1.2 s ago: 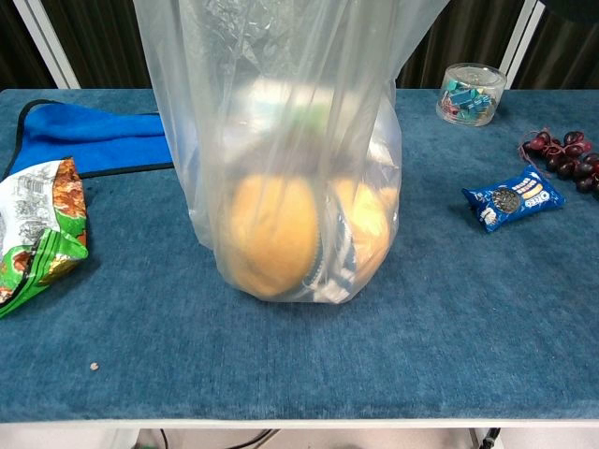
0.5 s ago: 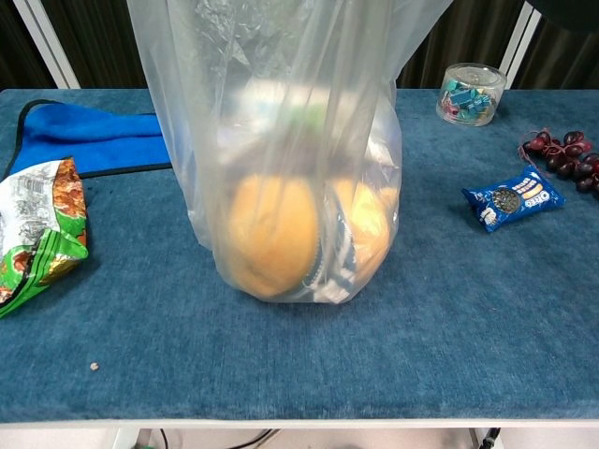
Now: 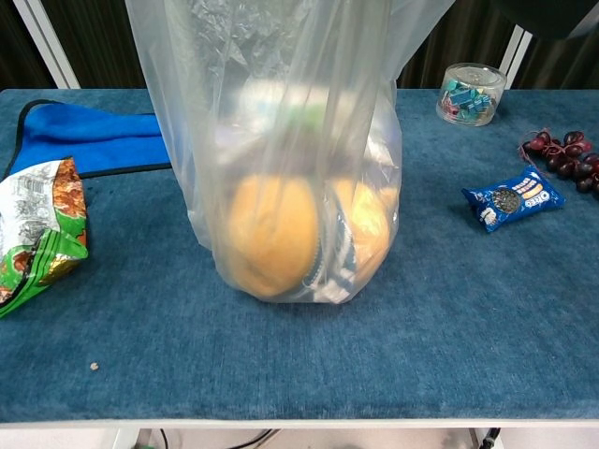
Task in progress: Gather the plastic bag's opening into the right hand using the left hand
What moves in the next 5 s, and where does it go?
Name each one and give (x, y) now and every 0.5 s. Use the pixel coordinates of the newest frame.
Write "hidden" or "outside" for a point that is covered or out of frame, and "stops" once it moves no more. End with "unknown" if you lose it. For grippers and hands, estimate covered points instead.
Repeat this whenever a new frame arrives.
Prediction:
translucent plastic bag with groceries: (286, 132) (287, 132) (291, 133) (297, 136) (299, 137) (302, 136) (308, 133) (307, 134) (303, 137) stops

